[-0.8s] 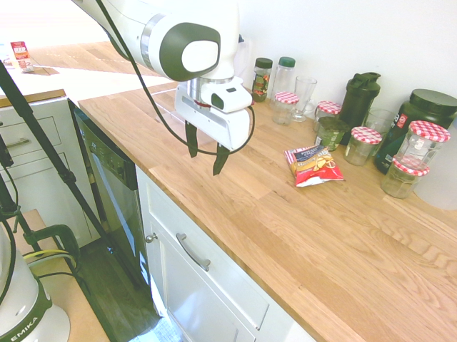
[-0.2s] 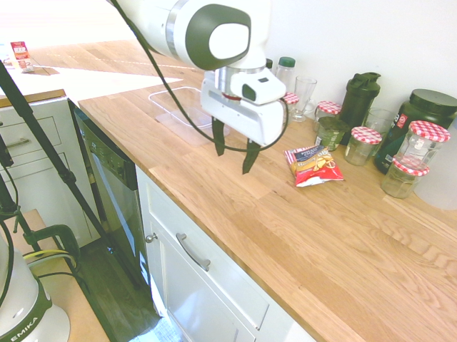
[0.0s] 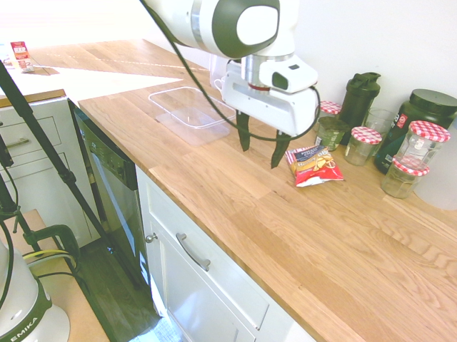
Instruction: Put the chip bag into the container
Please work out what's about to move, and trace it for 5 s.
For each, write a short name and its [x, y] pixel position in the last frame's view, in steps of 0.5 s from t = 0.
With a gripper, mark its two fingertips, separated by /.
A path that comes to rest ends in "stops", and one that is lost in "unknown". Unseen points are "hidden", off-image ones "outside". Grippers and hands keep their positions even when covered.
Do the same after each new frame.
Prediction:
red chip bag: [313, 166] [313, 166] [313, 166] [313, 166] [313, 166] [312, 167] [308, 163] [278, 138] [239, 112] [221, 112] [204, 112]
gripper: [276, 164]/[249, 148] [325, 141]/[293, 130] [332, 147]/[301, 137] [336, 154]/[307, 144] [332, 157]/[304, 147] [324, 159]/[305, 152] [317, 160]/[309, 157] [284, 135]/[284, 135] [214, 83]/[214, 83] [191, 91]/[191, 91] [194, 101]/[194, 101]

